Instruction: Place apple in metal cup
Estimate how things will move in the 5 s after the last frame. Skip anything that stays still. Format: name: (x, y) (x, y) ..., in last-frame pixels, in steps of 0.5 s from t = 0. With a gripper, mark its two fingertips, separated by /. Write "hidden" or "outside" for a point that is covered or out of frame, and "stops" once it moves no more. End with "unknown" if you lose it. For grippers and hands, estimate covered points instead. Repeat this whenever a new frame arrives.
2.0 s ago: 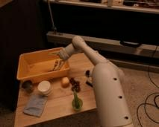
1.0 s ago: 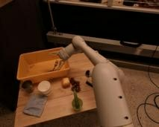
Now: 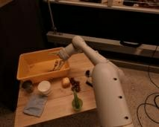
robot's right gripper: (56, 69)/(48, 56) (56, 69)/(48, 56) (57, 61)/(46, 48) (59, 55)/(46, 43) (62, 56)/(46, 46) (74, 61)/(56, 55) (76, 71)/(57, 68) (75, 72)/(57, 68) (72, 74)/(54, 74) (69, 76)/(53, 78) (70, 79)/(55, 82)

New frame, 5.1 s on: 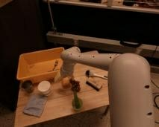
red-yellow apple: (66, 82) (65, 82) (64, 83) (63, 82) (65, 75) (59, 68) (43, 69) (27, 71) (26, 76) (26, 80) (23, 82)
robot's right gripper: (71, 80)/(55, 83) (71, 81)/(55, 84) (66, 82)/(58, 84) (62, 82)/(61, 83) (63, 77)/(62, 77) (58, 67)/(57, 67) (40, 67)/(39, 67) (24, 73)/(23, 73) (24, 78)/(23, 78) (23, 81)/(21, 82) (25, 82)/(13, 87)

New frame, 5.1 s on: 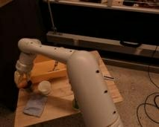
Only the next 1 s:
red-yellow apple: (22, 83) (21, 83) (26, 84)
robot's right gripper: (26, 82)/(11, 87) (29, 80)/(10, 86) (32, 79)/(13, 84)

